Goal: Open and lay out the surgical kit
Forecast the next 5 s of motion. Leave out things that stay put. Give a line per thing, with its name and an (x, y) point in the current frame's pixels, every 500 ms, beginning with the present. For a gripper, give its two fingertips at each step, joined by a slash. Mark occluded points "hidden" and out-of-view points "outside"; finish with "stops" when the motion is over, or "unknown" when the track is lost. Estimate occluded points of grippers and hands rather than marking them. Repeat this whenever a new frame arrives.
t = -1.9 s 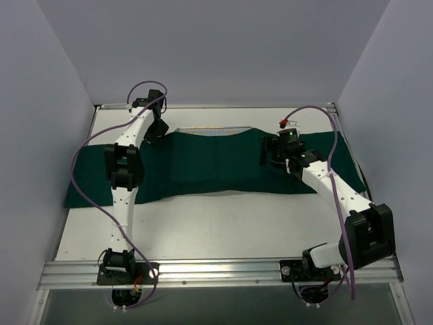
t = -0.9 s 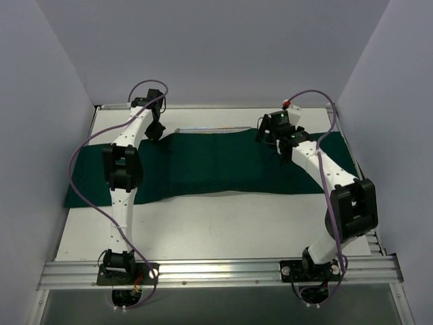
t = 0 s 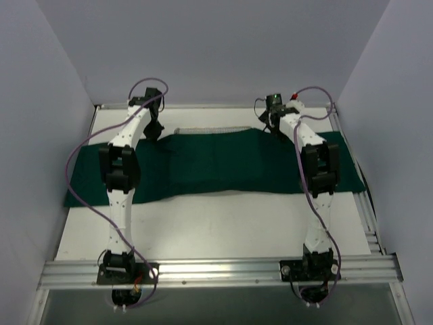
green surgical drape: (214, 167) (214, 167) (214, 167) (214, 167) (214, 165) (213, 166) (211, 171) (209, 183) (206, 191) stops
left gripper: (152, 141)/(156, 140) (152, 141)/(155, 140) (151, 141)/(154, 141) (150, 141)/(153, 140) (146, 139)/(150, 138) (143, 140)/(146, 140) (139, 158)/(142, 157) (133, 199)/(137, 195) (127, 224)/(137, 216) (122, 216)/(147, 199) (124, 186)/(151, 173)
right gripper: (260, 120)/(279, 138) (257, 125)/(273, 138) (262, 130)/(270, 136) (264, 131)/(269, 134) (268, 130)/(272, 132) (273, 131)/(277, 133) (284, 149)/(289, 152) (303, 191)/(309, 198) (311, 212)/(322, 224) (296, 193)/(319, 208) (290, 176)/(310, 186)

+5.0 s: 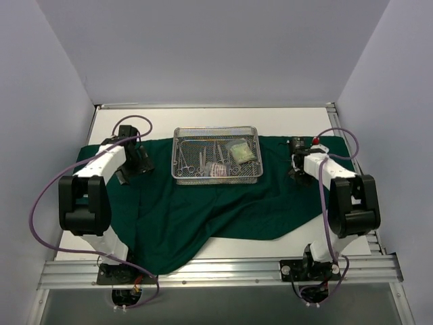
green surgical drape: (205, 194) (205, 194) (206, 194) (211, 196) (219, 199) (221, 200) (221, 200) (221, 200) (221, 200) (215, 201) (212, 201)
left gripper: (124, 183)/(152, 171) (126, 185)/(152, 172) (127, 186)/(153, 173) (125, 186)/(152, 173) (123, 185)/(150, 172) (124, 186)/(148, 174) (123, 188)/(143, 177) (122, 189)/(136, 182) (111, 192)/(120, 187) (38, 210)/(43, 209) (16, 218)/(47, 234)
right gripper: (290, 175)/(309, 184) (293, 177)/(307, 183) (299, 178)/(307, 181) (331, 180)/(336, 182) (353, 186)/(358, 188) (320, 175)/(336, 188) (296, 166)/(320, 187) (293, 168)/(319, 189) (290, 169)/(317, 190) (285, 164)/(312, 182) (283, 164)/(311, 180)

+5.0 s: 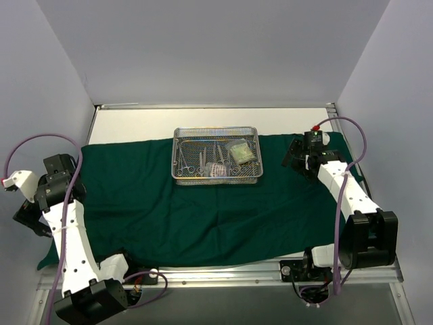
green surgical drape: (212, 201) (212, 201) (212, 201) (212, 200) (212, 199) (212, 185) (212, 170) (211, 164) stops
wire mesh instrument tray: (216, 155) (216, 155) (216, 155) (216, 155) (216, 155) (218, 144) (219, 131) (219, 125) stops
left gripper: (15, 219)/(47, 236) (95, 187)/(120, 171) (116, 186)/(143, 174) (129, 182)/(149, 176) (137, 174)/(143, 172) (140, 160)/(145, 158) (143, 146)/(148, 144) (129, 142)/(147, 133) (117, 169)/(146, 155) (114, 184)/(145, 169) (114, 183)/(145, 169)
right gripper: (283, 164)/(311, 180) (282, 163)/(310, 176) (277, 168)/(303, 178) (277, 173)/(296, 179) (281, 171)/(289, 174) (282, 159)/(289, 162) (284, 145)/(290, 148) (288, 137)/(304, 147) (291, 154)/(315, 170) (293, 170)/(315, 189) (305, 184)/(326, 212)

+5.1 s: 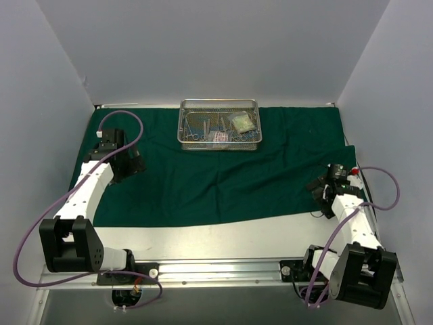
left gripper: (114, 183)/(145, 169) (117, 185)/(148, 171) (117, 186)/(149, 171) (117, 186)/(148, 171) (109, 189)/(138, 172) (102, 202)/(130, 182) (94, 205)/(121, 186) (106, 182)/(133, 163) (108, 187)/(136, 168) (110, 190)/(137, 171) (108, 187)/(136, 168)
right gripper: (307, 188)/(328, 217) (290, 165)/(315, 185) (305, 175)/(325, 199) (318, 180)/(338, 206) (298, 171)/(322, 189) (309, 172)/(332, 190) (312, 164)/(335, 184) (303, 119)/(323, 136) (292, 118)/(314, 132) (297, 116)/(318, 130) (309, 116)/(329, 130)

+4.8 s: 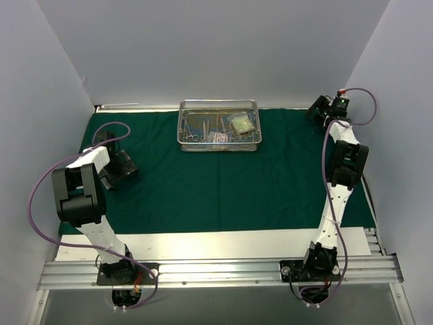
wire mesh instrument tray: (219, 126) (219, 126) (219, 126) (219, 126) (219, 126) (219, 126) (219, 126) (233, 128) (262, 135) (280, 142) (286, 144)
left gripper: (110, 190)/(137, 171) (109, 179)/(137, 160) (124, 160)/(153, 145) (142, 147)/(171, 136) (159, 142)/(182, 136) (170, 140)/(183, 137) (175, 140)/(182, 138) (189, 141)/(195, 141) (215, 148)/(222, 149) (234, 155)/(241, 156) (241, 159)/(248, 160)
right gripper: (306, 114)/(326, 129) (308, 119)/(328, 132) (276, 123)/(299, 134) (257, 132)/(280, 139) (256, 140)/(273, 144) (256, 140)/(268, 143) (256, 139)/(264, 142) (271, 139)/(277, 141) (301, 146)/(305, 148) (320, 154)/(324, 156) (324, 156)/(329, 158)

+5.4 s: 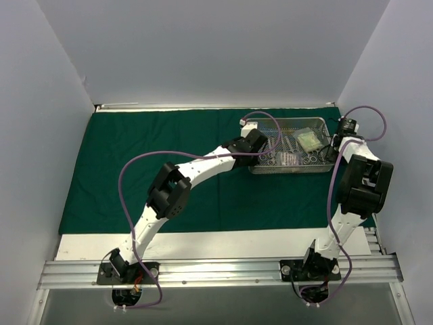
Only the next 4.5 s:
left gripper: (247, 163)/(254, 165) (244, 162)/(253, 163) (241, 161)/(252, 163) (231, 160)/(252, 162) (170, 144)/(198, 137) (106, 172)/(132, 156) (85, 194)/(107, 176) (92, 167)/(115, 149) (107, 131)/(129, 115) (118, 135)/(141, 122)
right gripper: (329, 157)/(334, 159) (331, 144)/(345, 153) (331, 132)/(352, 147) (319, 127)/(342, 142) (286, 139)/(311, 149) (263, 155)/(286, 159) (256, 160)/(278, 163) (255, 161)/(275, 163) (250, 163)/(270, 165) (246, 164)/(267, 166)

